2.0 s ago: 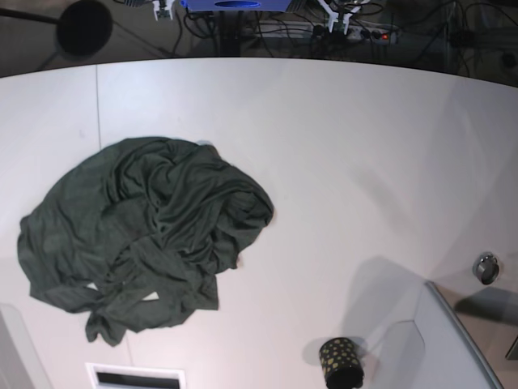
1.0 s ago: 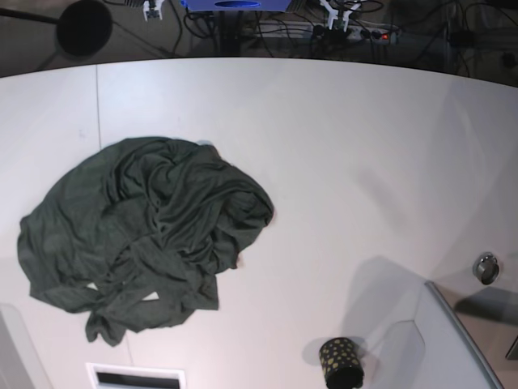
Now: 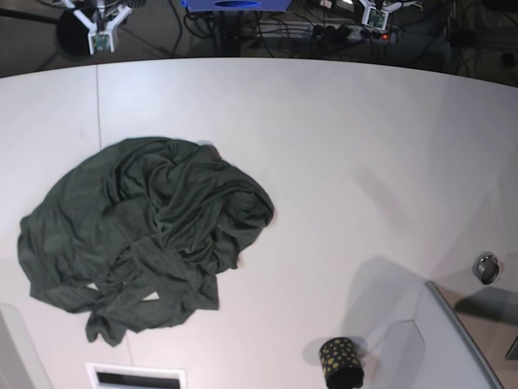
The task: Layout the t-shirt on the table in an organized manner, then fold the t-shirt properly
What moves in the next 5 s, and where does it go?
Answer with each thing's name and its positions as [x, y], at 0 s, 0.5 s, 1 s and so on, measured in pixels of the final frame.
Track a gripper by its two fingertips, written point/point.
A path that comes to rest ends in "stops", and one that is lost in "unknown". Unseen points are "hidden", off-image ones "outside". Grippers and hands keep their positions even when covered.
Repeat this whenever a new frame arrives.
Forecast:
robot's left gripper: [360, 20]/[360, 20] [354, 89]/[353, 88] [348, 91]/[348, 91] [356, 93]/[333, 89] [357, 93]/[335, 89] [358, 106]/[336, 102] [358, 106]/[336, 102] [357, 105]/[335, 101] [358, 106]/[335, 102] [358, 119]/[336, 115] [311, 161]/[289, 155]
robot's right gripper: [130, 32]/[129, 32] [148, 182]/[147, 182] [198, 234]/[167, 256] [189, 235]/[166, 250] [174, 249]/[169, 251] [152, 249]/[139, 254] [195, 240]/[166, 256] [192, 247]/[166, 259] [175, 238]/[173, 239] [170, 143]/[169, 144] [171, 130]/[170, 131]

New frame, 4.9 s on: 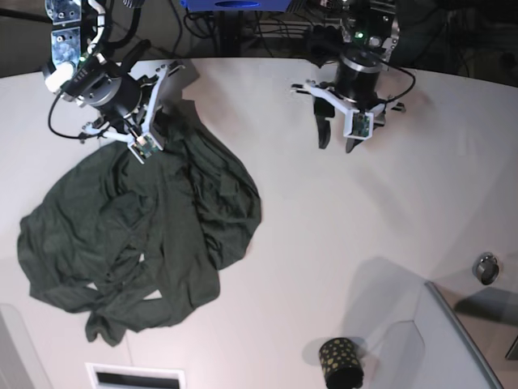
dark green t-shirt: [142, 228] [142, 228] [142, 228] [142, 228] [146, 232] [168, 239] [235, 244] [210, 228] [169, 236] [196, 243] [312, 239]
robot's left gripper: [339, 148]/[317, 145] [276, 165]/[256, 165] [288, 175]/[248, 177] [267, 180]/[228, 187] [244, 200]/[242, 200] [338, 261]/[336, 262] [438, 328]/[436, 329] [255, 355]/[252, 355] [180, 382]/[178, 382] [338, 352]/[336, 353] [482, 353]/[480, 355]
robot's right gripper: [171, 129]/[170, 130] [172, 129]/[170, 130] [171, 128]/[170, 129] [171, 128]/[170, 129] [172, 133]/[171, 135] [220, 182]/[218, 183] [325, 146]/[324, 148] [167, 237]/[165, 238] [51, 247]/[50, 247] [219, 213]/[218, 214] [374, 123]/[374, 124]

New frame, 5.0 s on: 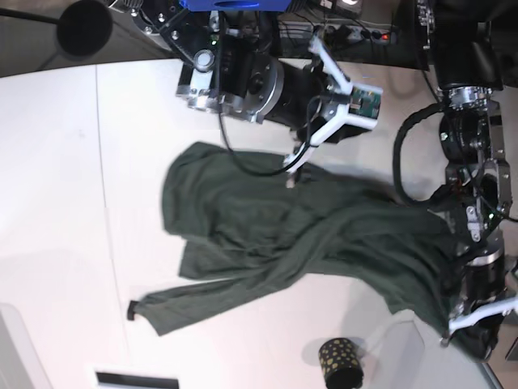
dark green t-shirt: [312, 239] [324, 235] [238, 238] [204, 237] [200, 237] [199, 237] [199, 237] [202, 231] [206, 223] [208, 218] [208, 218]
robot's left gripper: [482, 353]/[480, 355] [217, 375]/[214, 375] [138, 295]/[122, 287] [92, 270]/[61, 244] [204, 259]/[181, 249] [276, 230]/[275, 230] [289, 199]/[288, 199] [312, 180]/[312, 180] [355, 149]/[355, 149] [347, 173]/[346, 173] [355, 143]/[355, 143]
robot's right gripper: [374, 123]/[374, 124] [150, 228]/[149, 229] [86, 187]/[85, 187] [91, 178]/[91, 178] [99, 166]/[91, 169] [111, 219]/[76, 228] [104, 227]/[97, 228] [44, 289]/[44, 289] [33, 265]/[9, 265] [60, 196]/[26, 194] [89, 185]/[60, 177]

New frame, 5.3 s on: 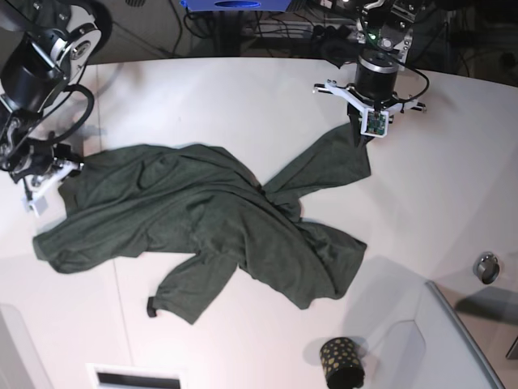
dark green t-shirt: [208, 218] [186, 211] [185, 209] [197, 203] [184, 197] [180, 196] [176, 195] [171, 196] [171, 200] [176, 202] [176, 194]
robot's left gripper: [360, 143]/[360, 143] [365, 154]/[365, 154] [350, 147]/[350, 147] [373, 115]/[373, 115] [378, 108]/[378, 108] [346, 146]/[346, 146] [351, 128]/[351, 128] [351, 123]/[351, 123] [360, 118]/[360, 118] [388, 117]/[388, 117] [400, 131]/[400, 131]
robot's right gripper: [79, 173]/[78, 172] [22, 156]/[21, 156] outside outside [5, 162]/[2, 162] [103, 192]/[71, 209] [189, 202]/[162, 228] [181, 207]/[179, 207] [140, 293]/[138, 294] [143, 265]/[141, 266] [122, 221]/[120, 223]

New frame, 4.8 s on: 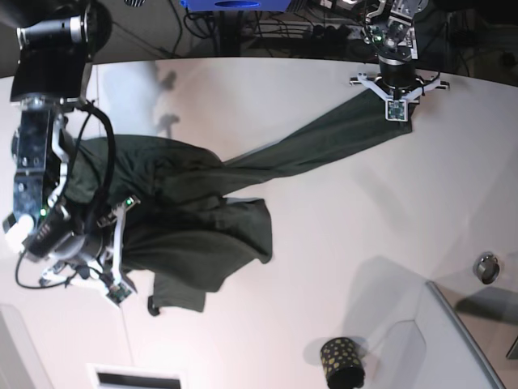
dark green t-shirt: [180, 197] [172, 191] [170, 186] [178, 182] [187, 178] [193, 173] [197, 167] [202, 159] [209, 154] [210, 159] [210, 175]
robot's left gripper: [400, 118]/[400, 118] [401, 155]/[400, 155] [419, 174]/[419, 174] [440, 173]/[440, 173] [424, 106]/[424, 106] [425, 107]/[425, 107] [432, 118]/[432, 118] [457, 118]/[456, 118] [388, 134]/[388, 134] [304, 135]/[304, 135] [382, 171]/[382, 171]
robot's right gripper: [125, 258]/[123, 259] [132, 156]/[130, 158] [210, 118]/[207, 123] [198, 208]/[167, 236] [218, 217]/[192, 230] [197, 223]/[196, 224] [276, 170]/[275, 172] [323, 100]/[321, 114] [91, 213]/[79, 218] [89, 191]/[87, 192] [44, 216]/[42, 216]

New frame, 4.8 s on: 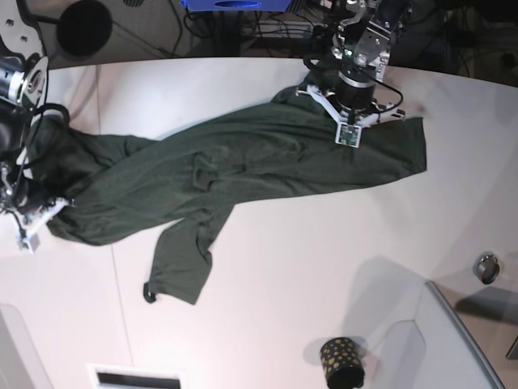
dark green t-shirt: [215, 173] [204, 178] [198, 181] [198, 182] [194, 183] [194, 185] [208, 190] [209, 190] [201, 181] [193, 177] [195, 180]
robot's left gripper: [349, 142]/[349, 142] [385, 185]/[384, 185] [299, 158]/[298, 158] [287, 120]/[259, 110] [293, 112]/[292, 112] [361, 171]/[359, 171] [349, 173]/[348, 173] [351, 152]/[350, 152] [353, 156]/[351, 156] [344, 173]/[342, 173] [385, 184]/[383, 184]
robot's right gripper: [63, 210]/[61, 210] [39, 247]/[37, 247] [48, 170]/[39, 172] [80, 159]/[52, 162] [36, 147]/[35, 147] outside [128, 144]/[103, 163] [167, 124]/[147, 138] [132, 127]/[131, 128] [81, 119]/[80, 120] [65, 135]/[64, 136]

